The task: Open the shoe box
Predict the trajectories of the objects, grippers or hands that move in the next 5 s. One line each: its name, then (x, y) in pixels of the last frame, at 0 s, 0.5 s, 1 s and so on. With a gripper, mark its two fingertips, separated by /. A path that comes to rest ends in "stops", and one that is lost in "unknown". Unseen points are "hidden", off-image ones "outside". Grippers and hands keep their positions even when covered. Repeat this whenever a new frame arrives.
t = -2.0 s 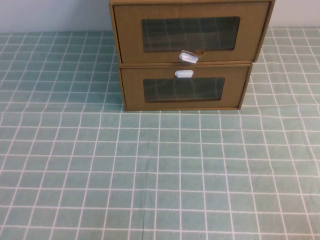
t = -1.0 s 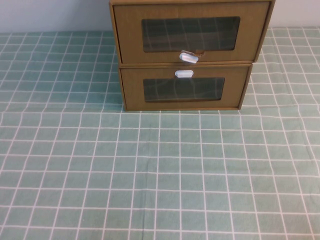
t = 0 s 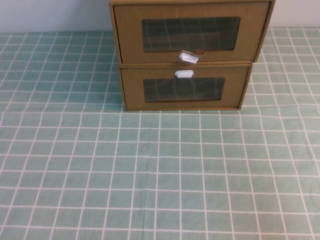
brown cardboard shoe box drawer: (192, 34) (192, 34) (192, 34) (192, 34) (192, 34) (193, 37) (194, 40) (193, 36) (192, 35) (193, 38) (194, 40)
right gripper: outside outside outside outside (282, 74)/(281, 68) (247, 94)/(246, 89) (260, 63)/(262, 58) (247, 46)/(254, 41) (207, 70)/(220, 67) (191, 69)/(206, 68) (187, 60)/(202, 60)

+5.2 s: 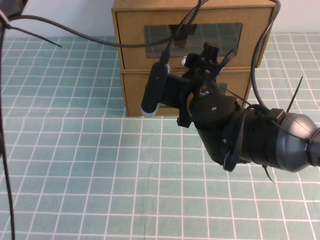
brown cardboard shoe box drawer: (194, 40) (194, 40) (194, 40) (194, 40) (197, 41) (203, 60) (205, 74) stops
right gripper: (187, 58)/(202, 59) (190, 57)/(203, 57) (188, 59)/(199, 59) (186, 62)/(195, 62) (190, 64)/(198, 64) (194, 100)/(202, 101) (195, 130)/(203, 131) outside outside outside outside

